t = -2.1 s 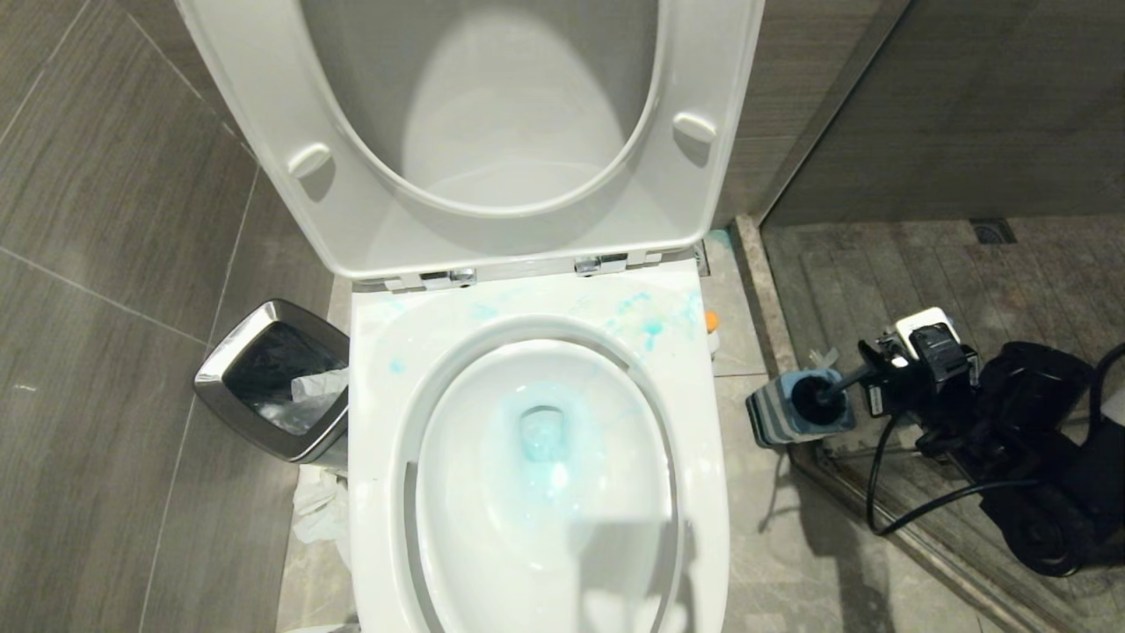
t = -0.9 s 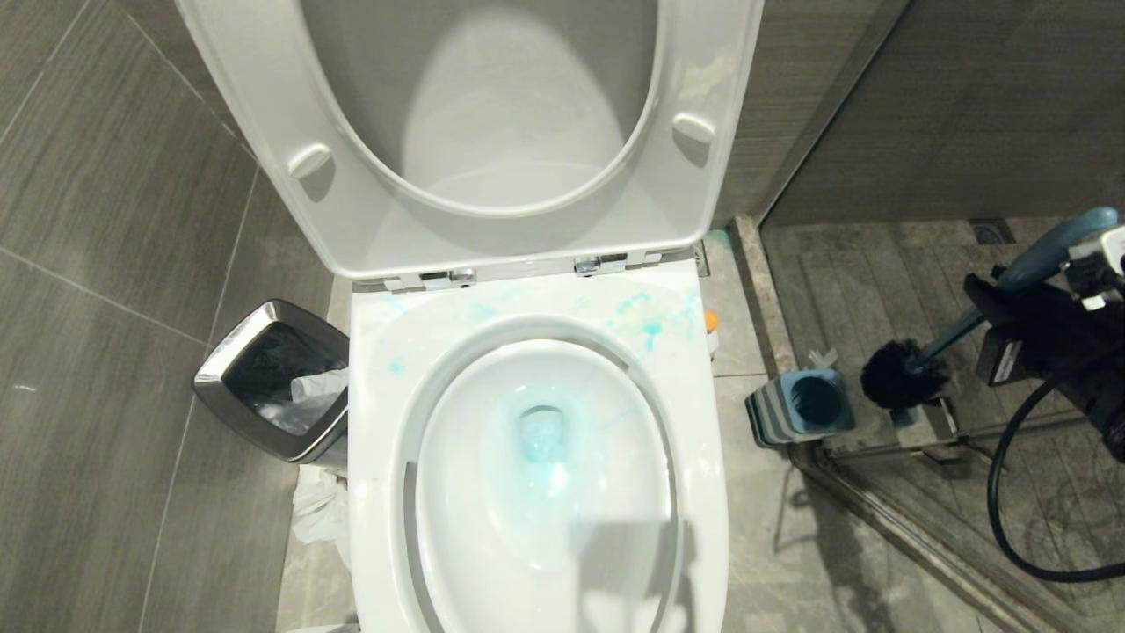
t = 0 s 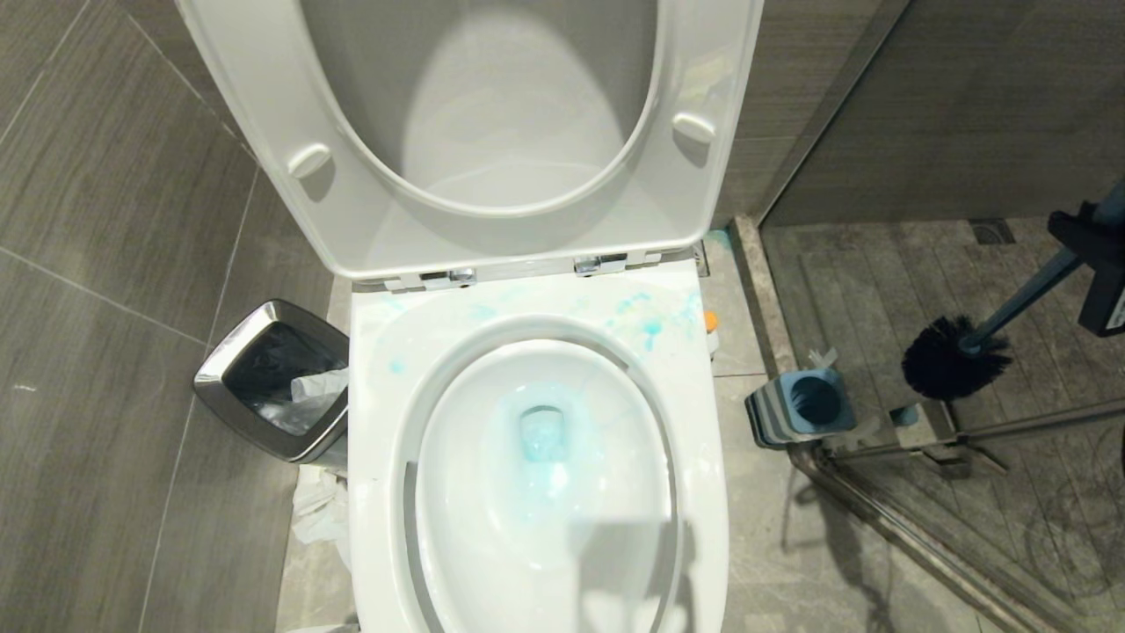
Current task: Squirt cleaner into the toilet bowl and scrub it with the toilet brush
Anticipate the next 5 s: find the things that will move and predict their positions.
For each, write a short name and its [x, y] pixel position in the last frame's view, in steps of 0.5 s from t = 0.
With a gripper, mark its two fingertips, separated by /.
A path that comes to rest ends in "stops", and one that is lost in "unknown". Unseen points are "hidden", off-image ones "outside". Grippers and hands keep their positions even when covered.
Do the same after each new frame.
blue toilet brush with black bristles: [1027, 299] [1029, 295] [1032, 291] [1032, 295] [1023, 299] [1007, 278] [924, 267] [832, 257] [717, 257] [602, 295] [541, 357]
robot's right gripper: [1062, 218]/[1085, 212] [1081, 198]/[1105, 192] [1084, 200]/[1108, 194] [1076, 206]/[1100, 201] [1058, 213]/[1081, 208] [1013, 207]/[1034, 202] [924, 212]/[943, 207] [821, 226]/[840, 221] [703, 218]/[720, 213] [586, 243]/[602, 238] [519, 307]/[534, 302]

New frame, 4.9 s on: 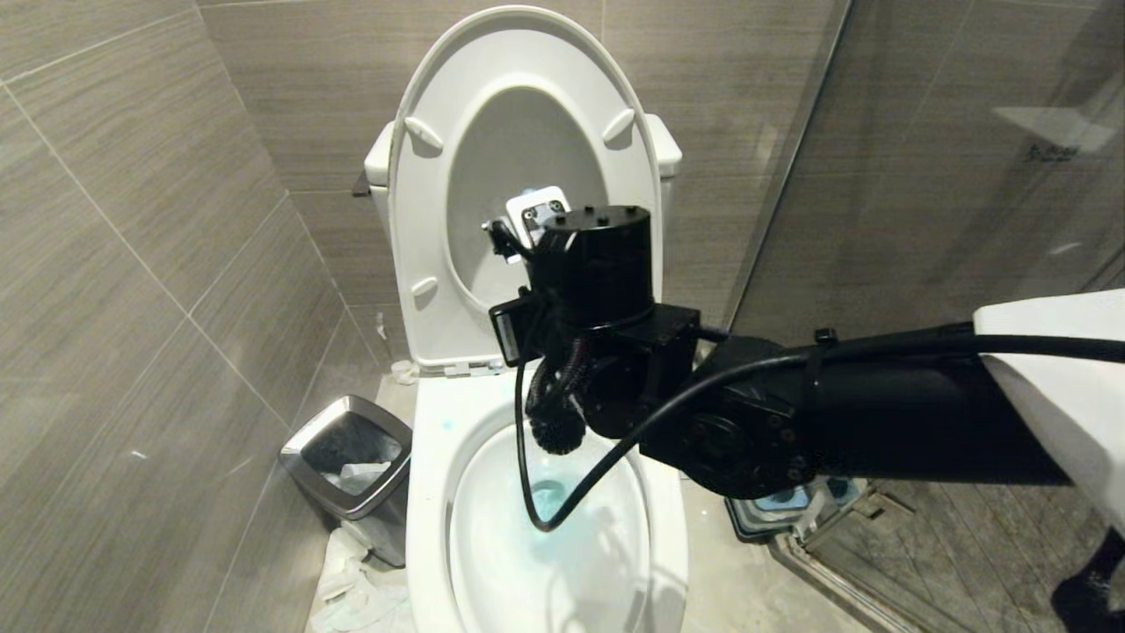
blue toilet brush with black bristles: [547, 341] [528, 398] [533, 440] [532, 453] [529, 446] [523, 413] [527, 447] [528, 449] [524, 421] [516, 416] [499, 436]
robot's right gripper: [530, 287]/[545, 283] [510, 345]/[524, 340] [517, 383]/[528, 379] [523, 405]/[534, 401] [519, 393]/[530, 389] [509, 358]/[521, 355] [521, 402]/[531, 398] [530, 402]/[540, 399] [515, 360]/[527, 356] [509, 355]/[521, 351] [485, 362]/[497, 359]

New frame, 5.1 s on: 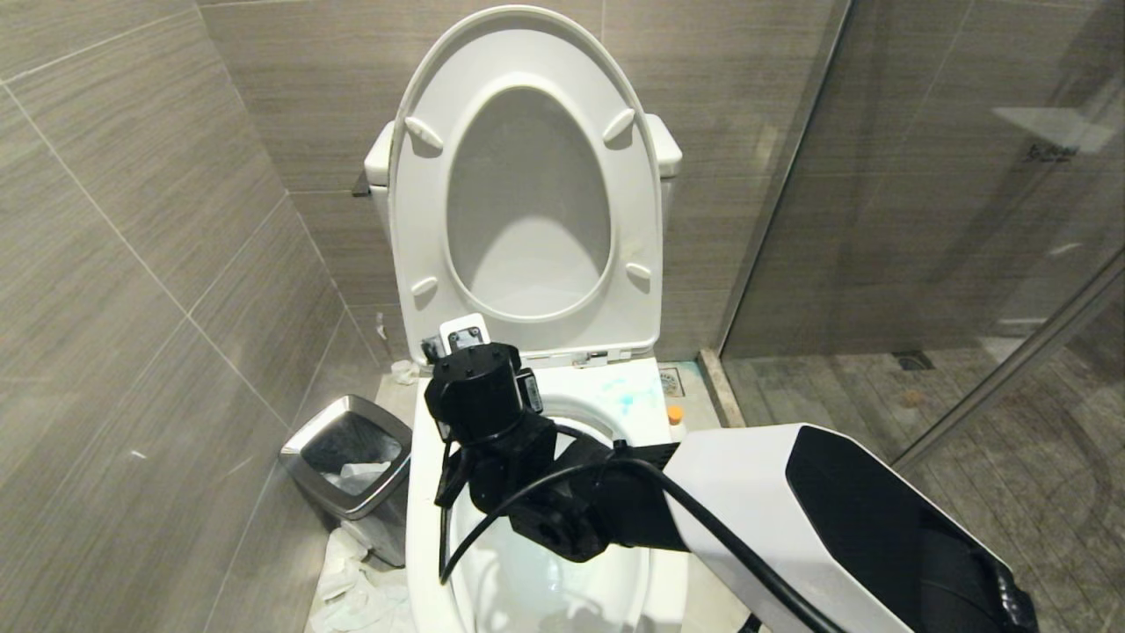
blue toilet brush with black bristles: [494, 441] [473, 499] [475, 543] [539, 546] [567, 516] [562, 468] [557, 421] [528, 411] [492, 446] [456, 486] [450, 540]
robot's right gripper: [476, 369]/[488, 366] [449, 416]/[462, 411] [451, 484]/[466, 478] [516, 511]/[531, 505] [605, 453]/[620, 450] [612, 394]/[626, 393] [561, 357]/[574, 355] [520, 352]/[531, 349] [470, 385]/[482, 381] [429, 421]/[442, 416] [417, 488]/[432, 481]

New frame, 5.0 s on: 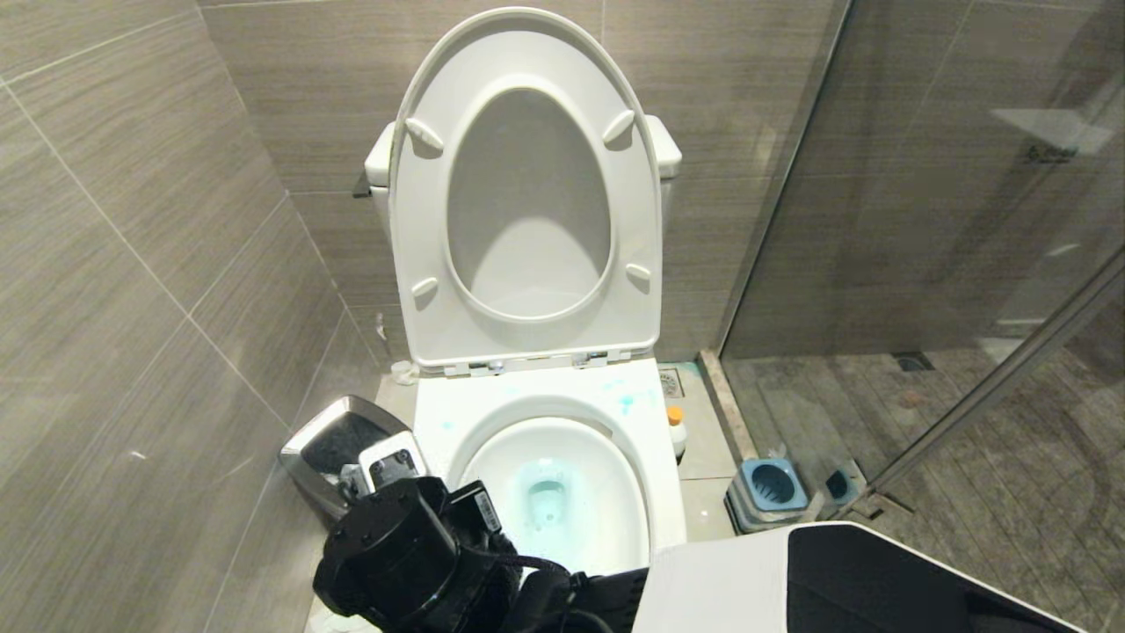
blue toilet brush with black bristles: [450, 540] [504, 561] [596, 547] [615, 488] [584, 415] [557, 400] [523, 422] [493, 450] [485, 494] [518, 519] [562, 510]
robot's right gripper: [417, 488]/[432, 481] [478, 520]/[493, 513] [570, 508]/[585, 502] [612, 425]/[626, 423] [582, 361]/[594, 360] [555, 345]/[567, 344] [508, 371]/[519, 369] [478, 394]/[489, 391] [462, 436]/[475, 432] [493, 457]/[507, 452] [546, 472]/[560, 466]

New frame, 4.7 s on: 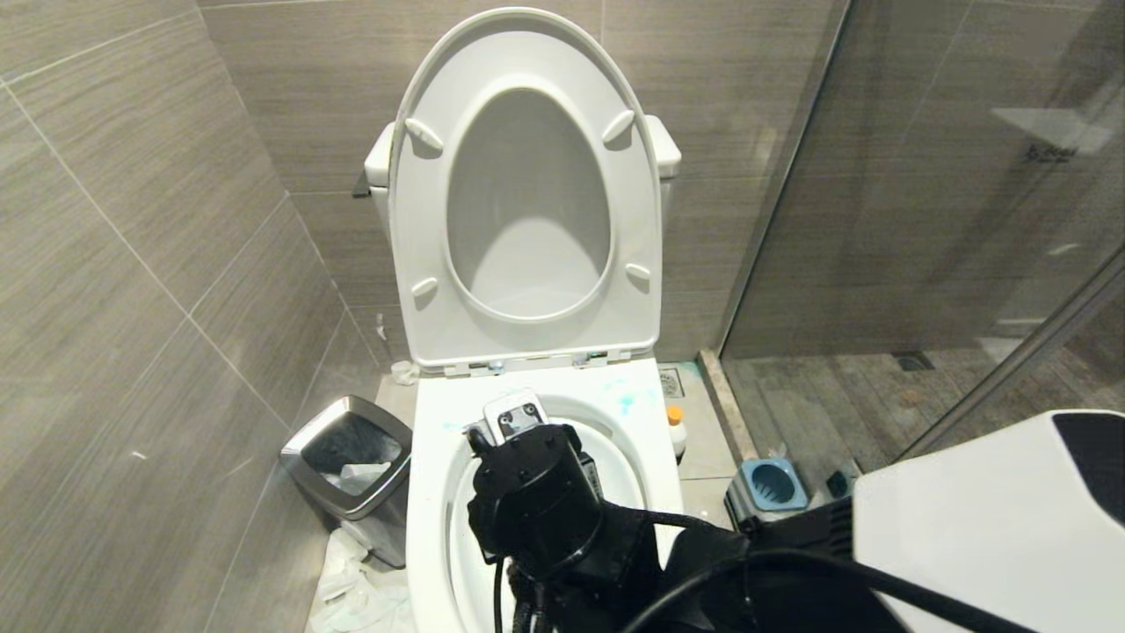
blue toilet brush with black bristles: [533, 524] [577, 503] [621, 482] [592, 412] [564, 428] [538, 437] [522, 430] [517, 447] [510, 465] [502, 484] [494, 478]
robot's right gripper: [509, 463]/[524, 458] [560, 462]/[574, 457] [606, 417]/[619, 413] [583, 356]/[595, 354] [545, 358]/[557, 356] [529, 391]/[540, 388] [507, 377]/[518, 374] [509, 407]/[519, 403] [506, 406]/[518, 402] [487, 433]/[500, 429] [459, 418]/[472, 414]

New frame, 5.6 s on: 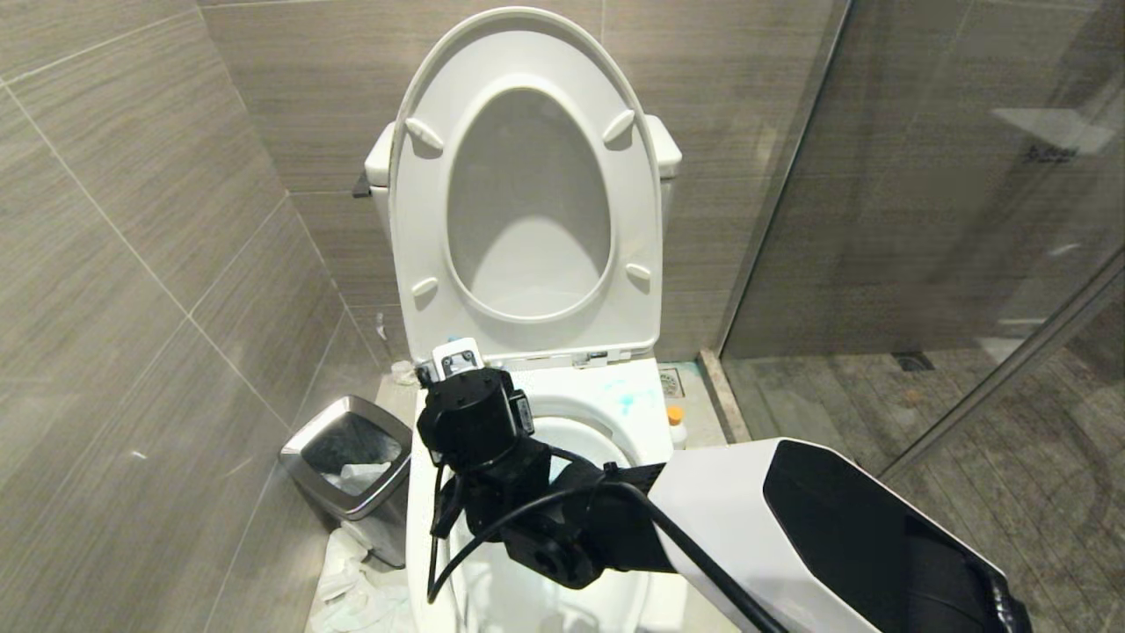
blue toilet brush with black bristles: [485, 455] [518, 418] [550, 427] [554, 468] [540, 519] [513, 532] [490, 505] [493, 457] [527, 427] [551, 474] [571, 515]
robot's right gripper: [466, 390]/[479, 387] [505, 360]/[516, 358] [539, 372]/[550, 368] [551, 396]/[563, 392] [514, 461]/[528, 455] [486, 476]/[500, 469] [457, 442]/[471, 436] [470, 392]/[482, 387] [510, 368]/[521, 364] [542, 392]/[554, 388] [539, 460]/[551, 453]

